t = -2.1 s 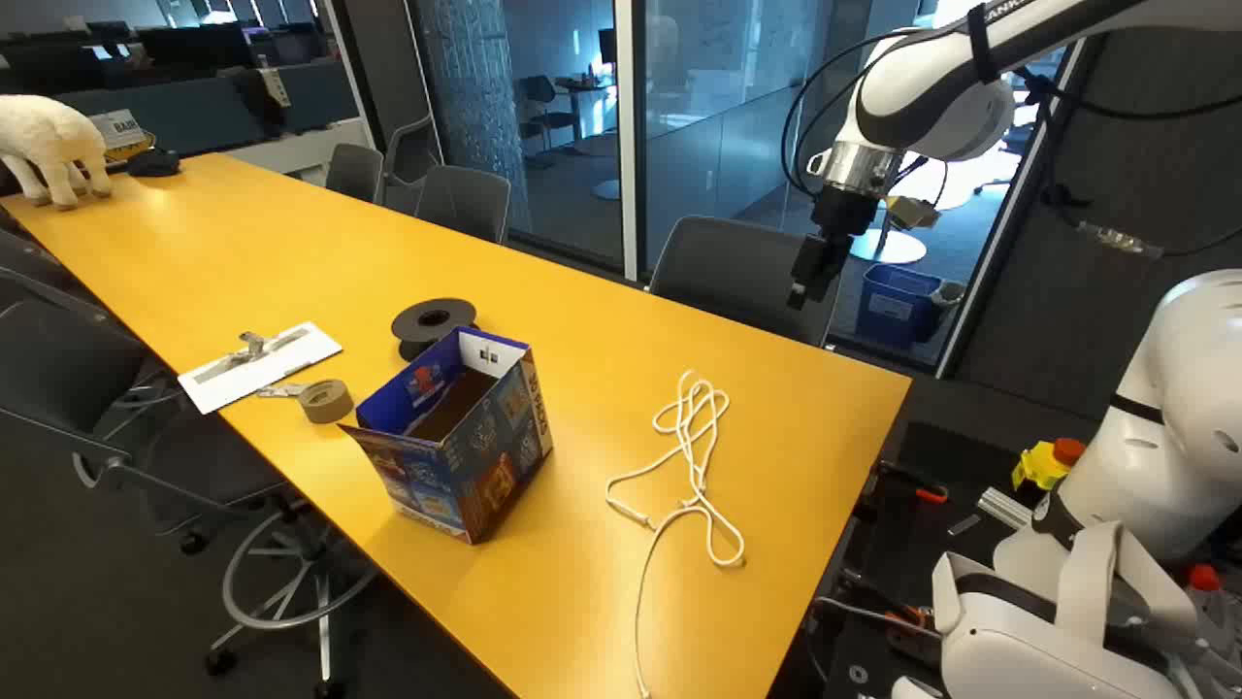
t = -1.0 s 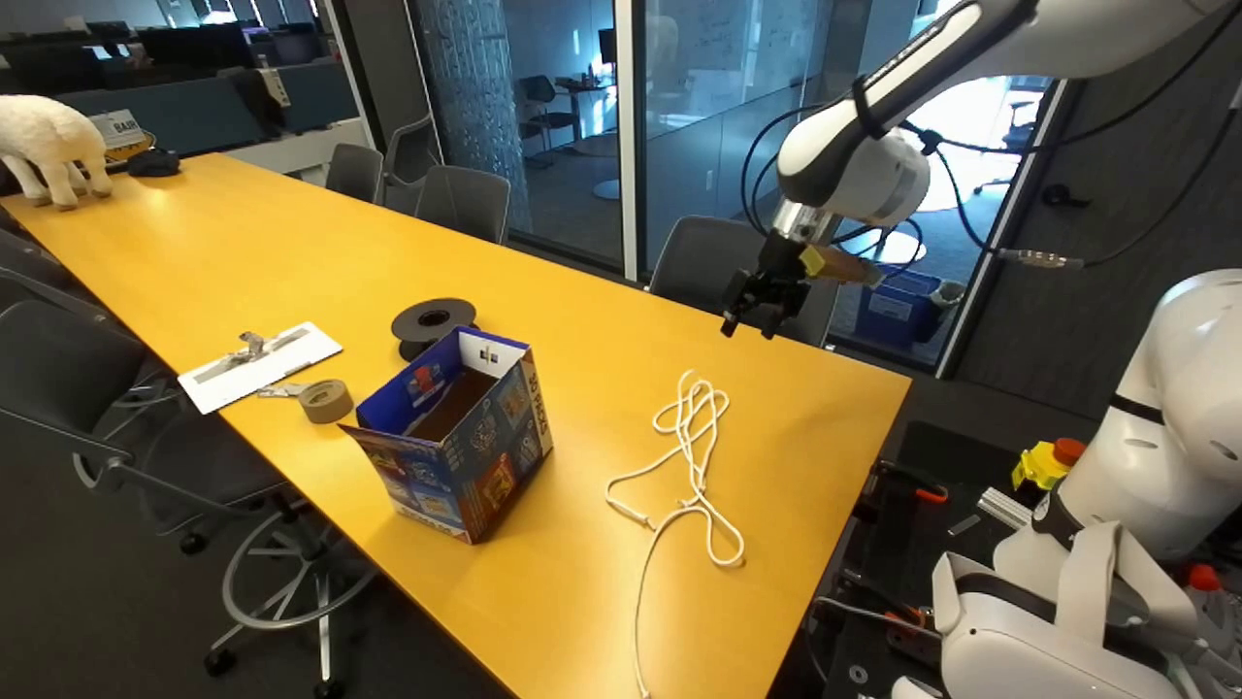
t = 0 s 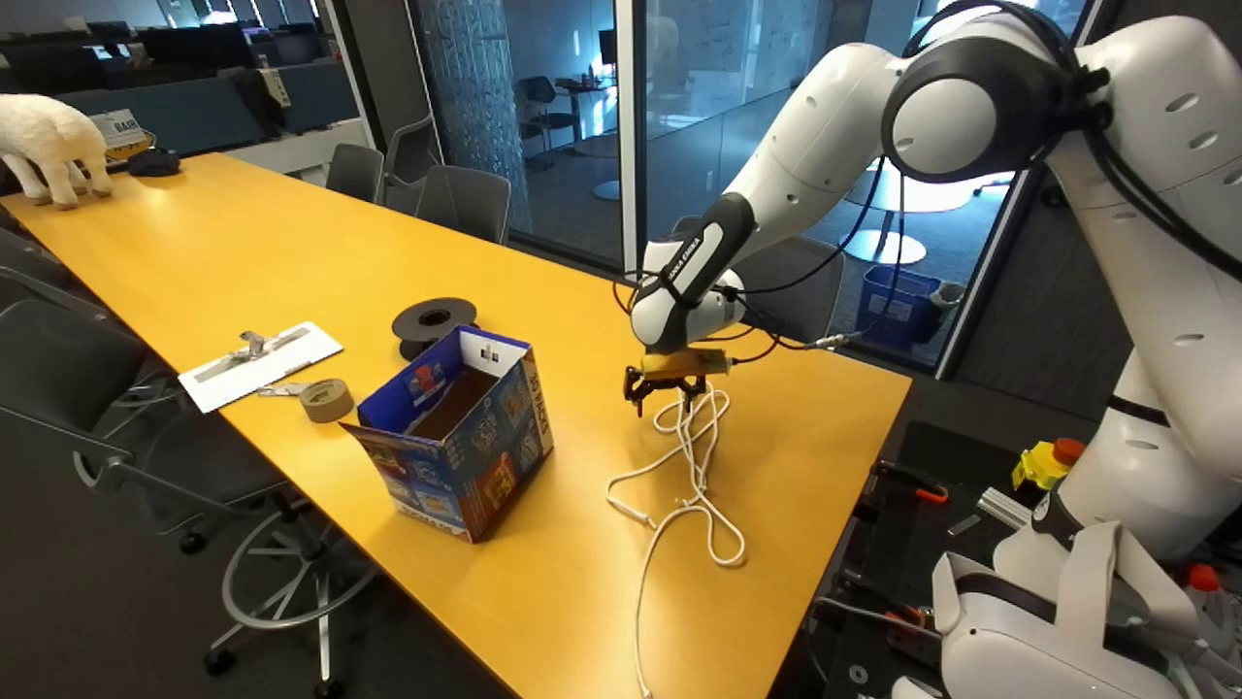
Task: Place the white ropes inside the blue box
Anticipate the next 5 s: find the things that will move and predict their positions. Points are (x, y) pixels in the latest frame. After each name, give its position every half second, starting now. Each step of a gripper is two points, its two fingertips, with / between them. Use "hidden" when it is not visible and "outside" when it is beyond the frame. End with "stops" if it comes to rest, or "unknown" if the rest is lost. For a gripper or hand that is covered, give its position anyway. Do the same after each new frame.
gripper: (686, 410)/(643, 415) (692, 405)/(646, 409) (706, 429)/(659, 433) (712, 446)/(665, 443) (720, 446)/(672, 443) (726, 443)/(678, 442) (726, 443)/(679, 442) (726, 442)/(679, 442) (724, 443)/(678, 444) (719, 442)/(685, 443) (700, 440)/(693, 440)

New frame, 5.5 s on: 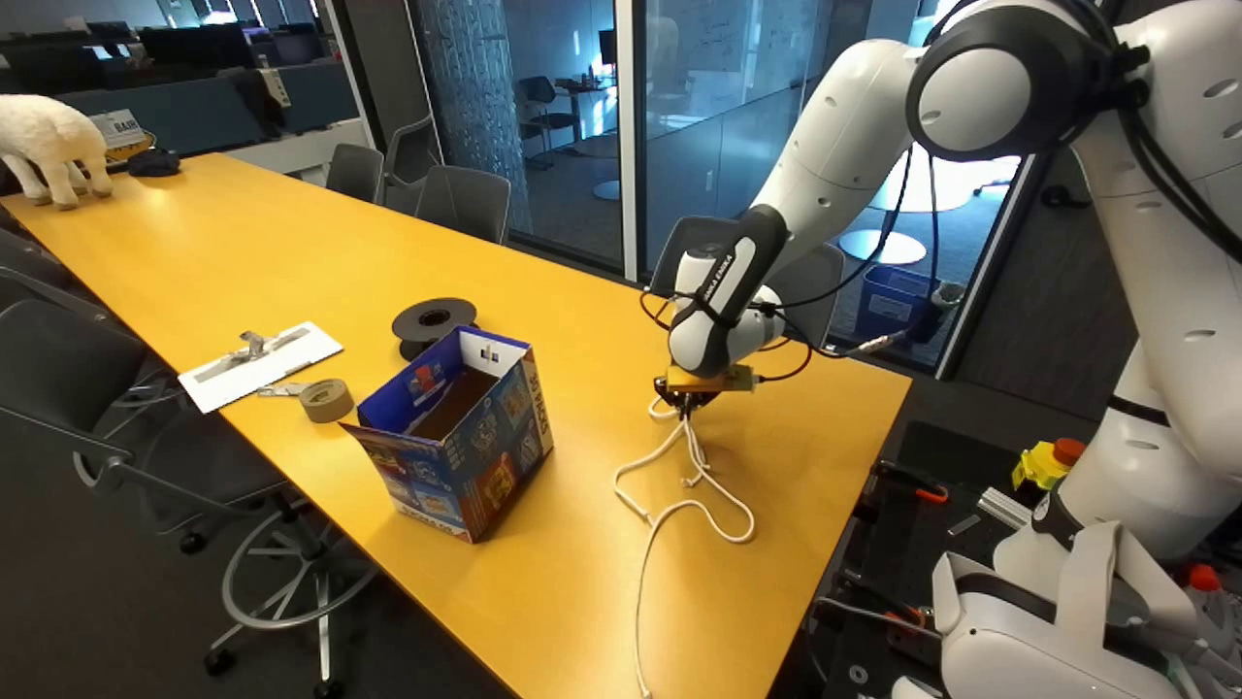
white rope: (677, 485) (647, 446) (605, 384) (557, 348) (508, 312) (461, 282) (454, 348) (467, 384) (478, 386) (483, 399) (483, 411)
gripper: (685, 417)/(682, 417) (637, 358)/(634, 358) (591, 279)/(588, 278) (535, 201)/(531, 200) (464, 155)/(459, 154) (421, 156)/(416, 155) (406, 249)/(401, 248) (429, 302)/(424, 302) (450, 308)/(446, 308) (457, 334)/(453, 334) (454, 355)/(451, 355)

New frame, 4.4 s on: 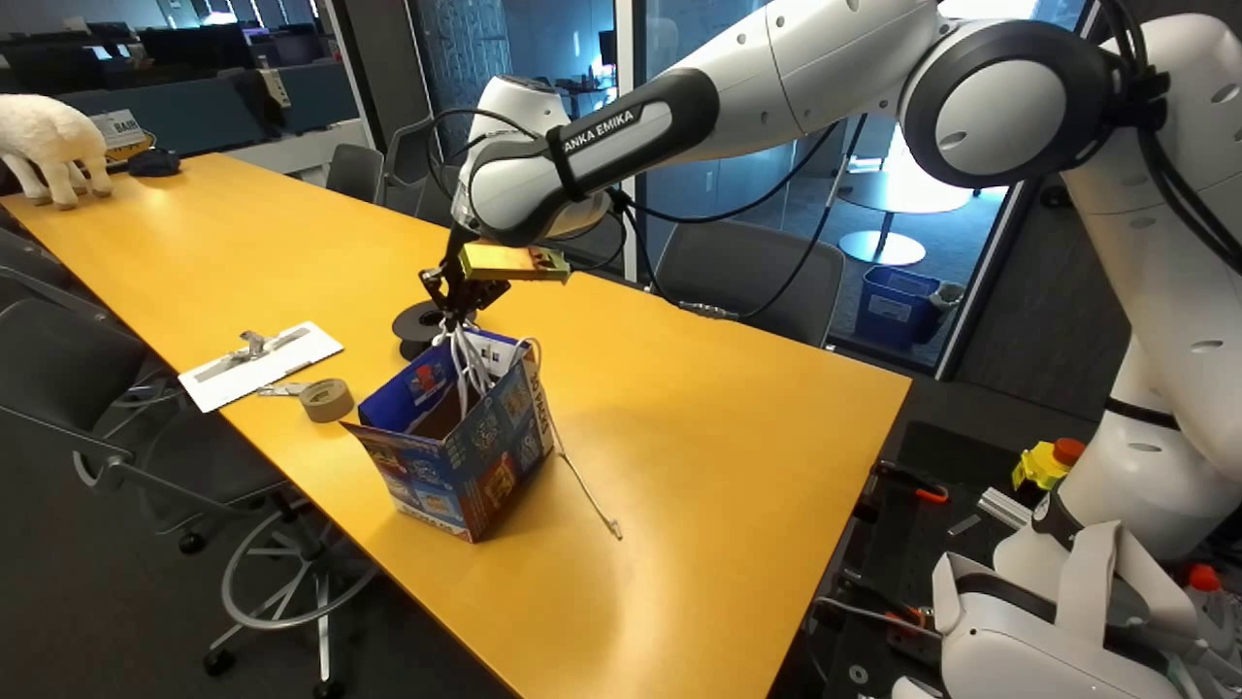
white rope: (483, 396) (483, 408) (481, 419) (481, 434) stops
gripper: (456, 328)/(452, 328) (455, 352)/(452, 352) (463, 358)/(452, 361) (503, 327)/(464, 338) (560, 310)/(513, 327) (613, 341)/(576, 368) (638, 396)/(609, 427) (620, 425)/(590, 453) (599, 439)/(568, 467) (590, 451)/(560, 479) (587, 450)/(557, 478)

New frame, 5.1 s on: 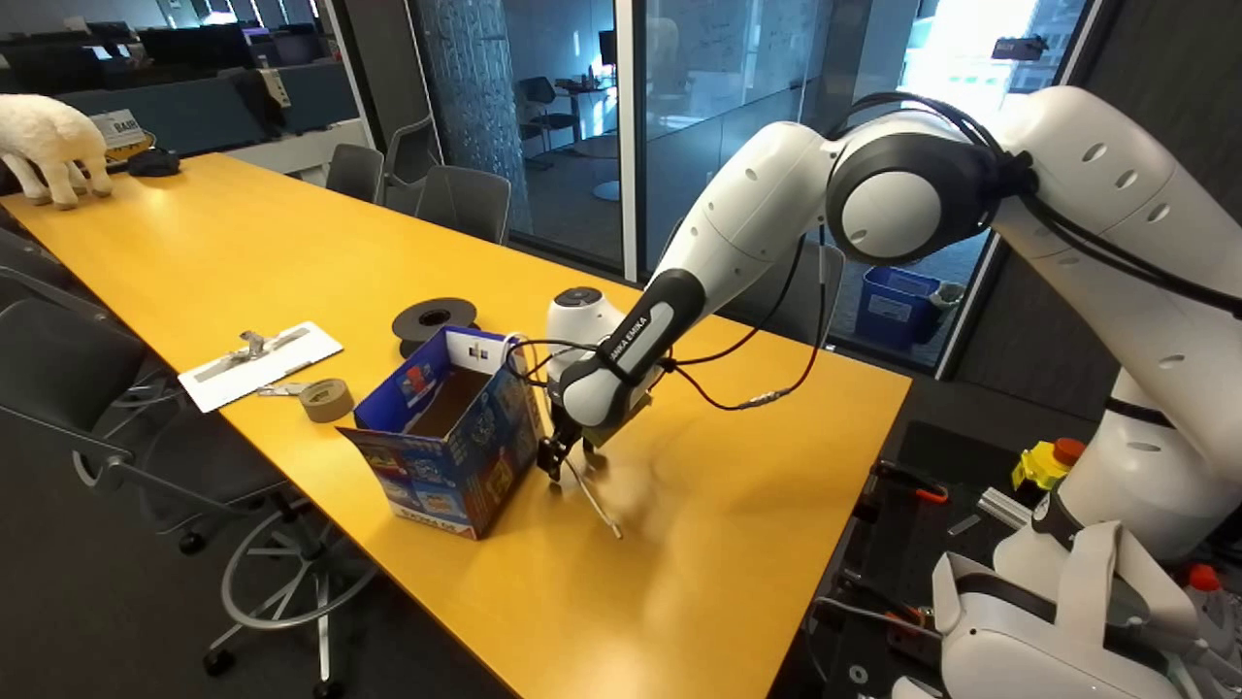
white rope: (477, 443) (477, 443) (475, 443) (475, 441) (475, 435) (472, 425) (465, 407) (461, 393) (454, 396) (448, 417) (446, 447)
gripper: (587, 450)/(557, 478) (586, 449)/(556, 477) (579, 453)/(562, 470) (572, 457)/(569, 460) (575, 439)/(572, 442) (556, 370)/(552, 372) (534, 289)/(531, 290) (501, 216)/(499, 216) (465, 228)/(463, 228) (441, 309)/(439, 310) (449, 324)/(434, 329)

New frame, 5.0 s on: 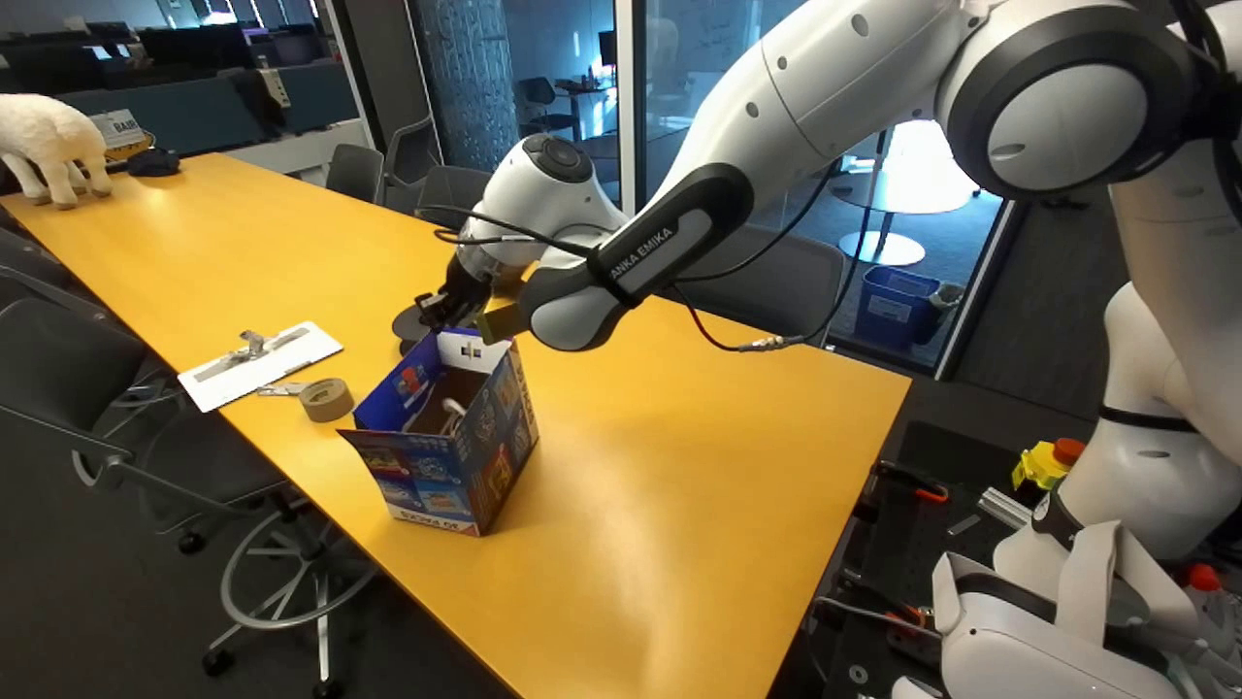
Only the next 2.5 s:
gripper: (449, 324)/(434, 329) (510, 324)/(474, 347) (602, 309)/(565, 344) (683, 288)/(648, 322) (736, 250)/(700, 279) (768, 237)/(727, 257)

